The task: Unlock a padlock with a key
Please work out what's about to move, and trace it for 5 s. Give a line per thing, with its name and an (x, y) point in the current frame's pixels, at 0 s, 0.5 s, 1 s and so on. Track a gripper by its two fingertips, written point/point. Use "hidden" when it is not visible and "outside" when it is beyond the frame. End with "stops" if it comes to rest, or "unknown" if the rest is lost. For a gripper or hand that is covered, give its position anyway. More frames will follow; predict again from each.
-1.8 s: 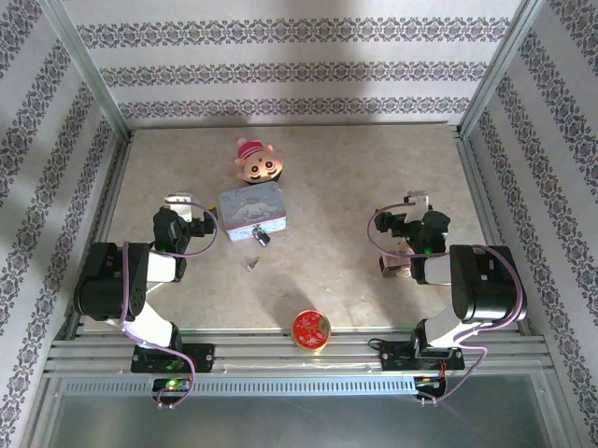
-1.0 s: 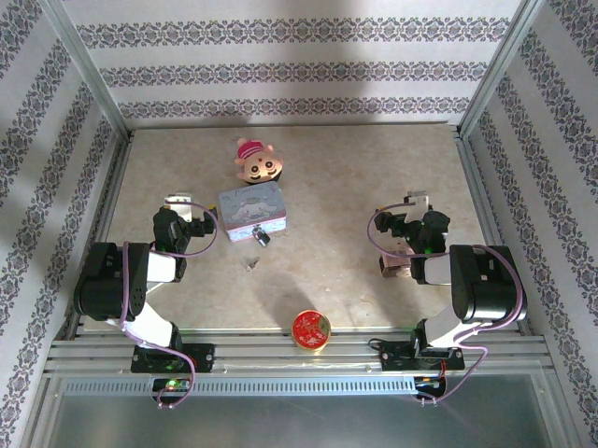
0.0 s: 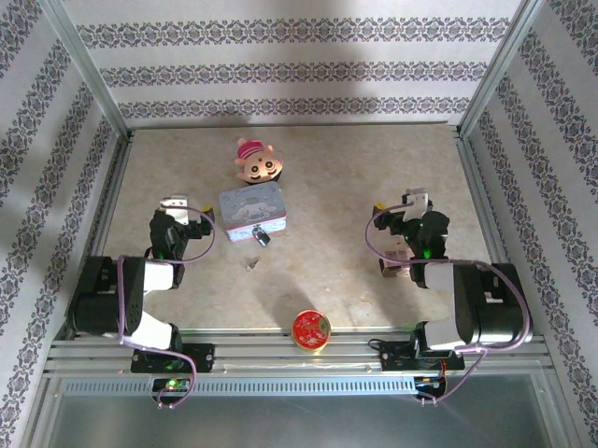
small silver key: (252, 265) (252, 265) hidden hidden hidden hidden hidden hidden hidden (215, 267) (214, 268)
robot's left gripper: (176, 203)/(208, 204) (187, 201)/(221, 202) (232, 235)/(265, 245) (247, 256)/(263, 263) (255, 259)/(262, 262) (258, 260)/(261, 261) (262, 262)/(263, 262) (219, 242)/(241, 238) (194, 268)/(222, 253) (205, 273)/(221, 261) (208, 270)/(215, 265)
robot's right gripper: (380, 202)/(410, 197) (374, 202)/(408, 198) (363, 220)/(398, 221) (360, 239)/(396, 241) (362, 240)/(397, 244) (363, 240)/(398, 243) (363, 239)/(398, 243) (359, 237)/(395, 240) (353, 238)/(389, 239) (348, 237)/(384, 238) (347, 238)/(383, 238)

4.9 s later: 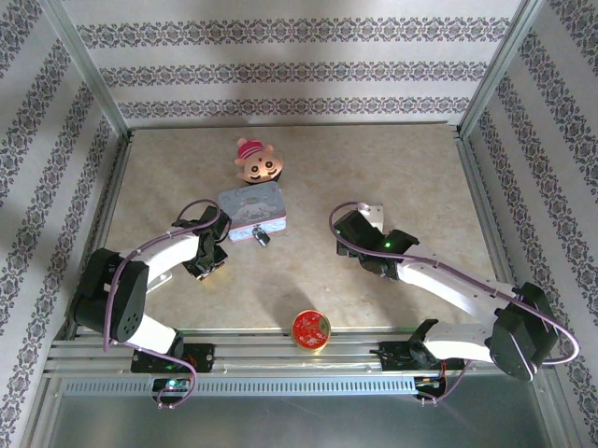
robot's left gripper: (208, 270)/(215, 264) (213, 269)/(213, 268) (222, 262)/(222, 262) (243, 250)/(243, 250) (275, 235)/(275, 235) (290, 227)/(290, 227) (297, 226)/(297, 226) (304, 243)/(305, 243) (313, 264)/(318, 265) (287, 243)/(310, 245) (221, 236)/(249, 223)
robot's right gripper: (347, 238)/(383, 238) (343, 237)/(378, 237) (338, 239)/(373, 239) (321, 246)/(350, 247) (329, 242)/(350, 248) (323, 239)/(333, 246) (316, 231)/(323, 240) (338, 234)/(349, 242) (340, 242)/(353, 247) (334, 250)/(346, 251) (304, 264)/(312, 259)

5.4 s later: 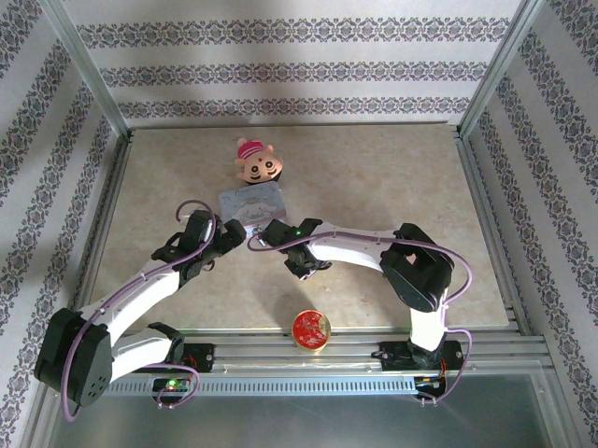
robot's left gripper: (214, 245)/(240, 228) (215, 247)/(240, 230) (215, 247)/(240, 230) (218, 247)/(243, 229) (219, 249)/(243, 232) (219, 248)/(243, 230) (220, 248)/(244, 230) (226, 230)/(249, 216) (252, 214)/(269, 215) (260, 204)/(274, 220) (294, 219)/(304, 243)
robot's right gripper: (306, 269)/(313, 263) (303, 271)/(310, 264) (303, 270)/(311, 264) (305, 268)/(315, 261) (314, 261)/(326, 253) (317, 264)/(329, 257) (318, 260)/(318, 260) (312, 243)/(313, 243) (302, 230)/(302, 230) (299, 210)/(299, 210) (299, 201)/(299, 201)

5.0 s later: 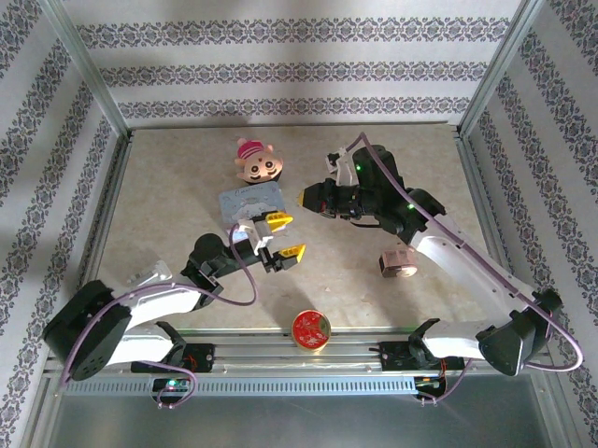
small silver key: hidden hidden hidden hidden hidden (294, 223) (290, 244) (289, 246) (295, 241) (300, 236) (300, 225)
robot's left gripper: (293, 220)/(304, 245) (300, 204)/(309, 220) (300, 204)/(307, 215) (301, 204)/(305, 210) (295, 208)/(295, 208) (292, 229)/(292, 229) (287, 249)/(287, 249) (287, 250)/(287, 250) (286, 250)/(286, 250) (281, 222)/(284, 239) (284, 197)/(288, 205)
robot's right gripper: (299, 201)/(299, 201) (300, 204)/(300, 204) (299, 204)/(299, 204) (298, 204)/(298, 204) (303, 201)/(307, 203) (316, 206)/(322, 201) (289, 241)/(293, 234) (288, 247)/(291, 242) (290, 245)/(290, 244) (304, 234)/(304, 234) (308, 214)/(308, 214)

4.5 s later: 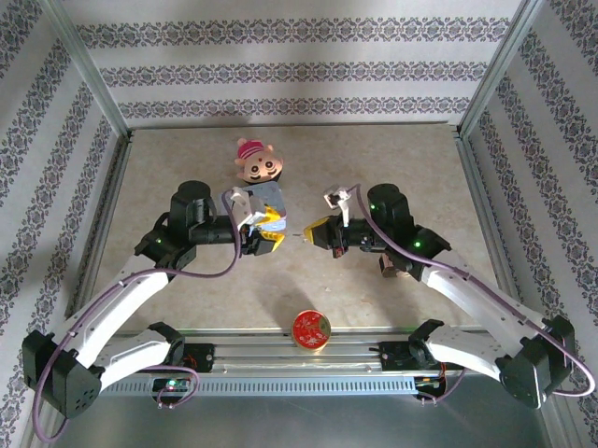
small silver key: (301, 236) (300, 224) (298, 212) (296, 210) (294, 210) (293, 216) (293, 227) (293, 233) (292, 232) (295, 228) (300, 220)
robot's left gripper: (280, 218)/(284, 236) (285, 198)/(289, 205) (288, 201)/(289, 210) (290, 204)/(290, 208) (290, 205)/(290, 206) (289, 204)/(289, 205) (292, 227)/(292, 227) (292, 230)/(293, 230) (291, 229)/(291, 229) (291, 228)/(291, 228) (275, 197)/(291, 217)
robot's right gripper: (305, 233)/(305, 232) (308, 213)/(308, 213) (303, 208)/(303, 208) (299, 205)/(299, 205) (298, 206)/(298, 206) (299, 216)/(312, 202) (304, 221)/(310, 208) (292, 237)/(293, 228) (293, 236)/(293, 232) (293, 235)/(293, 234) (305, 224)/(305, 224)

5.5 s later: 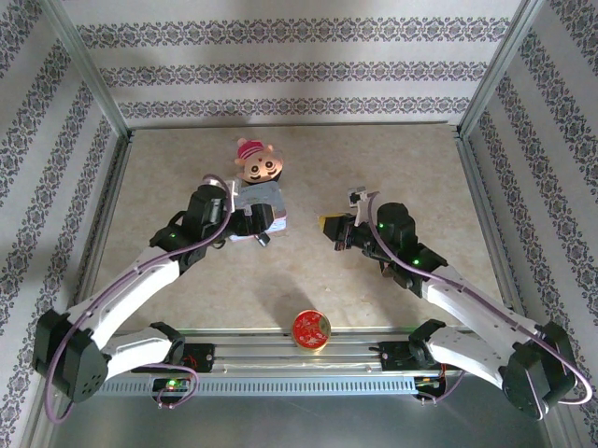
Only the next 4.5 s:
small silver key: (317, 217) (317, 224) (319, 227) (321, 225) (321, 223) (321, 223) (321, 223) (319, 231) (316, 245) (313, 257)
light blue tin box: (252, 211) (252, 211) (252, 211) (253, 209) (253, 207) (253, 205) (253, 204) (256, 207) (261, 212) (265, 216)
robot's left gripper: (242, 212)/(271, 210) (242, 239)/(273, 231) (244, 243)/(271, 233) (248, 237)/(272, 226) (252, 235)/(271, 227) (258, 230)/(274, 224) (259, 229)/(270, 225) (262, 229)/(270, 226) (274, 239)/(281, 235) (285, 242)/(291, 237)
robot's right gripper: (320, 220)/(320, 220) (319, 229)/(320, 229) (321, 231)/(321, 231) (323, 230)/(324, 230) (323, 228)/(323, 228) (323, 228)/(323, 228) (323, 228)/(323, 228) (323, 233)/(323, 233) (315, 253)/(315, 253) (315, 262)/(315, 262)

